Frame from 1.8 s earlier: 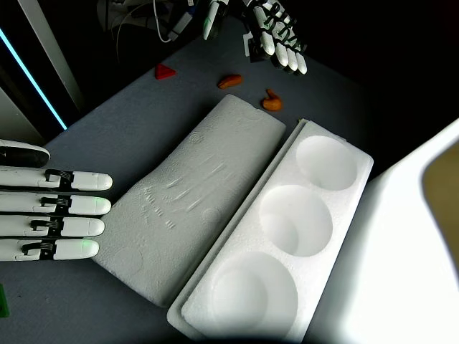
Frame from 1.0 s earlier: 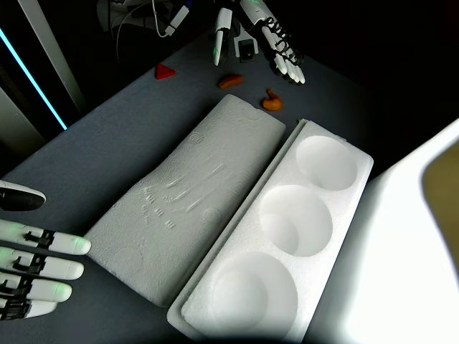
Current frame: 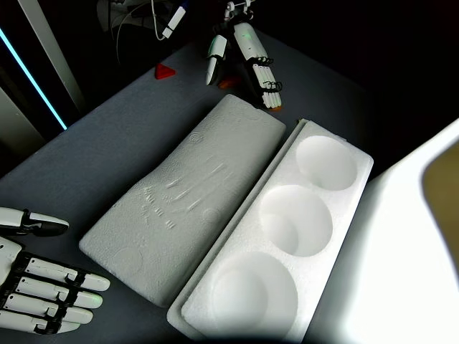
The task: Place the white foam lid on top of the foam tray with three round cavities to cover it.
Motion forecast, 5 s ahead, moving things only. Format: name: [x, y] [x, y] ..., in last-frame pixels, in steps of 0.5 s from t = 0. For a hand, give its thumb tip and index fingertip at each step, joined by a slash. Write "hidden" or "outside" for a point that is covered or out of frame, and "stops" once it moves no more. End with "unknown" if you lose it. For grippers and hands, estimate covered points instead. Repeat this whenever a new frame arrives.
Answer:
white foam lid: [186, 200] [186, 200] [186, 200] [186, 202] [186, 202] [185, 201] [180, 193] [173, 182] [164, 163] [183, 153] [209, 173]
left robot hand: [67, 226]/[109, 285] [72, 230]/[114, 287] [79, 233]/[120, 290] [93, 235]/[132, 297] [95, 232]/[133, 296] [92, 233]/[129, 298] [77, 219]/[118, 290] [60, 201]/[105, 280] [45, 180]/[82, 259] [42, 180]/[88, 260] [68, 200]/[121, 293]
right robot hand: [207, 85]/[268, 107] [208, 85]/[269, 108] [210, 88]/[269, 110] [214, 96]/[271, 117] [214, 96]/[271, 116] [213, 94]/[272, 113] [212, 80]/[275, 98] [211, 64]/[280, 80] [205, 40]/[279, 52] [222, 25]/[313, 21] [240, 41]/[334, 33]

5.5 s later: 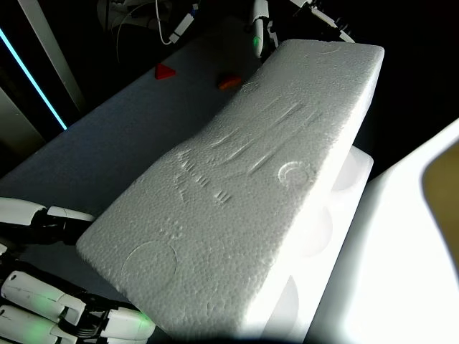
white foam lid: [235, 193] [254, 206] [272, 219] [283, 227] [283, 228] [283, 229] [283, 229] [279, 227] stops
left robot hand: [95, 220]/[154, 326] [119, 242]/[172, 333] [143, 265]/[190, 340] [159, 278]/[203, 343] [163, 277]/[208, 343] [166, 277]/[212, 343] [165, 279]/[212, 343] [150, 289]/[194, 343] [150, 287]/[195, 343] [151, 285]/[196, 343] [145, 294]/[187, 343]
right robot hand: [257, 57]/[354, 45] [268, 71]/[364, 63] [278, 85]/[374, 80] [286, 96]/[380, 94] [287, 101]/[379, 103] [291, 105]/[379, 110] [290, 105]/[379, 110] [283, 113]/[354, 100] [284, 111]/[355, 100] stops

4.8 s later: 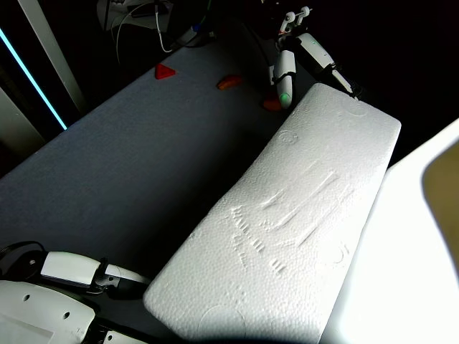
left robot hand: [151, 284]/[197, 343] [136, 310]/[172, 343] [131, 306]/[165, 343] [133, 306]/[166, 343] [133, 303]/[166, 343] [132, 300]/[166, 343] [131, 296]/[166, 343] [144, 288]/[186, 343] [151, 281]/[195, 343] stops
right robot hand: [285, 108]/[357, 100] [284, 107]/[356, 100] [284, 108]/[356, 100] [288, 114]/[354, 100] [294, 111]/[360, 99] [280, 114]/[345, 97] [279, 106]/[344, 90] [278, 105]/[344, 90] [278, 105]/[344, 90] [275, 110]/[339, 94] [270, 115]/[328, 102]

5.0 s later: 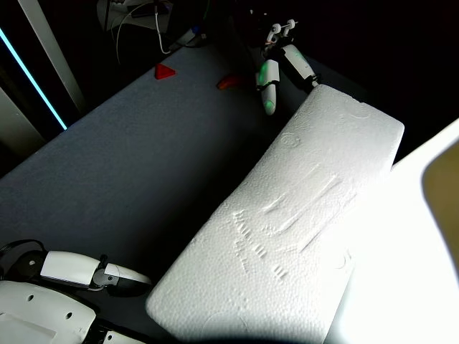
left robot hand: [151, 282]/[196, 343] [136, 297]/[177, 343] [125, 286]/[165, 343] [115, 275]/[152, 343] [104, 297]/[136, 343] [118, 290]/[154, 343] [129, 281]/[168, 343] [137, 275]/[178, 343] [141, 272]/[182, 343] [127, 284]/[165, 343] [95, 274]/[131, 343]
right robot hand: [270, 115]/[328, 102] [268, 111]/[329, 99] [270, 94]/[338, 93] [272, 76]/[347, 87] [267, 83]/[347, 91] [264, 90]/[344, 92] [275, 94]/[354, 96] [290, 97]/[367, 100] [295, 99]/[372, 102] [290, 101]/[365, 102] [279, 86]/[357, 92]

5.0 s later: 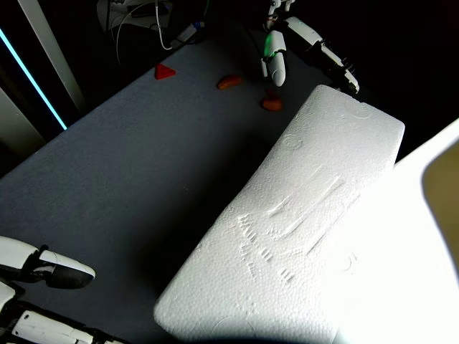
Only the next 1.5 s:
left robot hand: [95, 274]/[131, 343] [63, 216]/[118, 253] [59, 163]/[122, 178] [83, 146]/[148, 158]
right robot hand: [279, 86]/[357, 92] [250, 60]/[330, 75] [210, 49]/[275, 60] [190, 58]/[244, 84]

